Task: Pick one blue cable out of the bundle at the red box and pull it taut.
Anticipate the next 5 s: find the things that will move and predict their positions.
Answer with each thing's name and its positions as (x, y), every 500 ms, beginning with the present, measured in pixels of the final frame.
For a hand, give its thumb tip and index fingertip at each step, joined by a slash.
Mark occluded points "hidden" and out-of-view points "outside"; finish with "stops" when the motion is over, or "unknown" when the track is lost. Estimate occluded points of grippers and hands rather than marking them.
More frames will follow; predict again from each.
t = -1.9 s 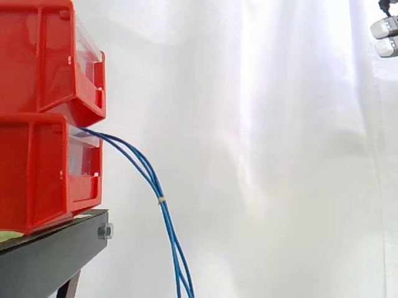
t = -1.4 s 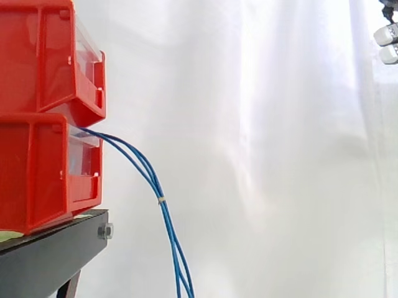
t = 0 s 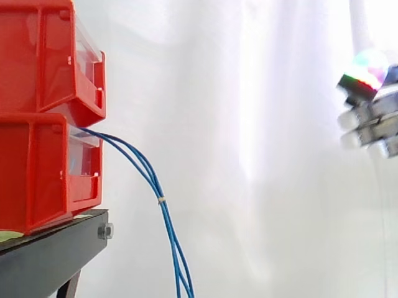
five-fingered robot hand: (397, 3)/(353, 72) (368, 70)/(298, 140) (361, 84)/(286, 155) (355, 98)/(274, 170) (318, 166)/(237, 239) (293, 198)/(210, 271) (236, 217)/(151, 291) (209, 208)/(123, 273) (198, 198)/(114, 253) (196, 201)/(121, 248) (191, 205)/(134, 241)

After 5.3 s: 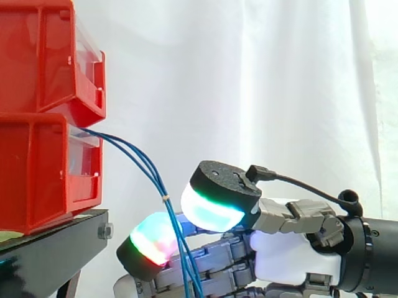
blue cable: (162, 192) (163, 191) (161, 192) (158, 193) (157, 194) (158, 194) (158, 194) (158, 194) (159, 192) (168, 186) (177, 186)
blue cable: (164, 194) (165, 191) (163, 193) (160, 194) (159, 195) (160, 195) (160, 194) (160, 195) (161, 192) (170, 186) (178, 186)
blue cable: (166, 194) (167, 191) (164, 193) (162, 194) (161, 195) (162, 195) (162, 194) (162, 195) (163, 192) (172, 186) (180, 186)
five-fingered robot hand: (188, 207)/(141, 237) (187, 185)/(136, 222) (179, 180)/(129, 216) (172, 175)/(122, 210) (166, 174)/(118, 207) (166, 189)/(124, 217) (168, 188)/(124, 215) (165, 190)/(122, 215) (161, 189)/(124, 208) (167, 175)/(129, 194) (178, 184)/(142, 201)

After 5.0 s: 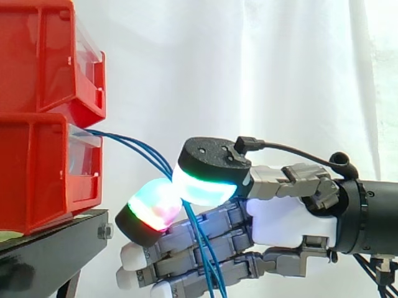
blue cable: (177, 186) (185, 189) (216, 174) (228, 165) (230, 161) (233, 157) (235, 159) (236, 155) (236, 149) (236, 142) (234, 138)
blue cable: (178, 186) (187, 188) (218, 174) (229, 164) (231, 161) (234, 157) (237, 158) (238, 155) (238, 148) (238, 142) (235, 137)
blue cable: (180, 186) (188, 188) (221, 174) (234, 166) (235, 163) (238, 159) (241, 160) (243, 158) (245, 152) (247, 147) (246, 144)
five-fingered robot hand: (178, 184)/(142, 201) (190, 198)/(154, 209) (224, 179)/(189, 191) (235, 155)/(201, 179) (230, 147)/(205, 175) (229, 143)/(211, 173) (228, 141)/(218, 179) (223, 129)/(216, 174) (217, 123)/(211, 163) (211, 118)/(207, 152) (209, 115)/(203, 146)

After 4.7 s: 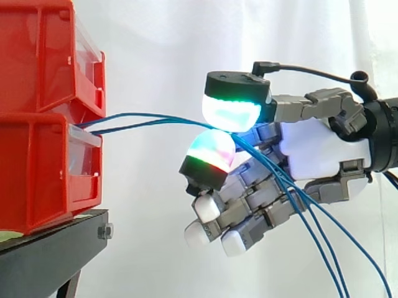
blue cable: (236, 140) (232, 136) (231, 134) (232, 135) (232, 136) (231, 134) (230, 128) (236, 125) (238, 123) (236, 123) (234, 125)
blue cable: (238, 139) (234, 136) (232, 134) (233, 134) (234, 134) (234, 133) (233, 129) stops
blue cable: (248, 145) (244, 143) (243, 142) (243, 141) (244, 141) (243, 139) (242, 134) (242, 132) (241, 132) stops
five-fingered robot hand: (209, 115)/(205, 148) (208, 115)/(202, 145) (208, 110)/(201, 144) (207, 107)/(202, 145) (205, 112)/(201, 145) (205, 111)/(200, 142) (208, 105)/(199, 135) (210, 98)/(199, 134) (207, 100)/(200, 134) (205, 104)/(200, 134) (206, 105)/(200, 135)

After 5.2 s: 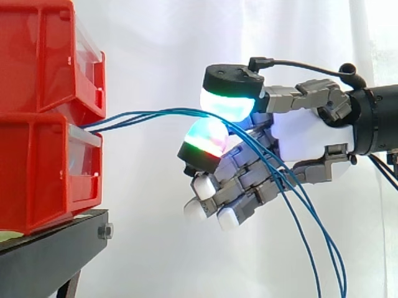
blue cable: (234, 126) (234, 126) (226, 135) (221, 139) (218, 141) (216, 143) (214, 144) (214, 141) (211, 142) (189, 149) (192, 152)
blue cable: (238, 132) (239, 132) (239, 138) (240, 140) (240, 138) (240, 139) (241, 139) (241, 135) (241, 134) stops
five-fingered robot hand: (206, 106)/(201, 135) (207, 105)/(201, 135) (212, 117)/(197, 140) (215, 110)/(196, 142) (208, 99)/(195, 140) (206, 100)/(195, 140) (206, 97)/(196, 140) (203, 105)/(195, 136) (207, 102)/(196, 135) (213, 88)/(195, 135) (208, 100)/(195, 135)

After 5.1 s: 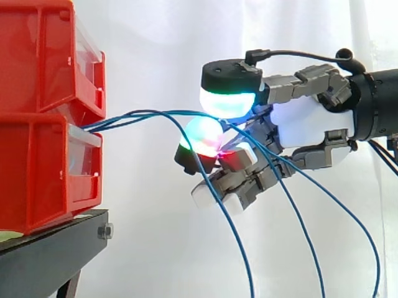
blue cable: (193, 153) (188, 152) (182, 153) (174, 156) (156, 165) (156, 166) (154, 167) (152, 169) (150, 170) (147, 171) (144, 172)
blue cable: (232, 126) (233, 125) (234, 123) (234, 119) (232, 115) (232, 113) stops
blue cable: (245, 134) (245, 131) (246, 128) (246, 125) (246, 123) (246, 120) stops
five-fingered robot hand: (206, 104)/(195, 135) (207, 88)/(197, 133) (207, 79)/(198, 132) (208, 98)/(200, 129) (215, 92)/(200, 127) (206, 89)/(201, 125) (204, 89)/(201, 124) (203, 90)/(201, 123) (203, 88)/(200, 123) (203, 83)/(200, 123) (203, 79)/(200, 123)

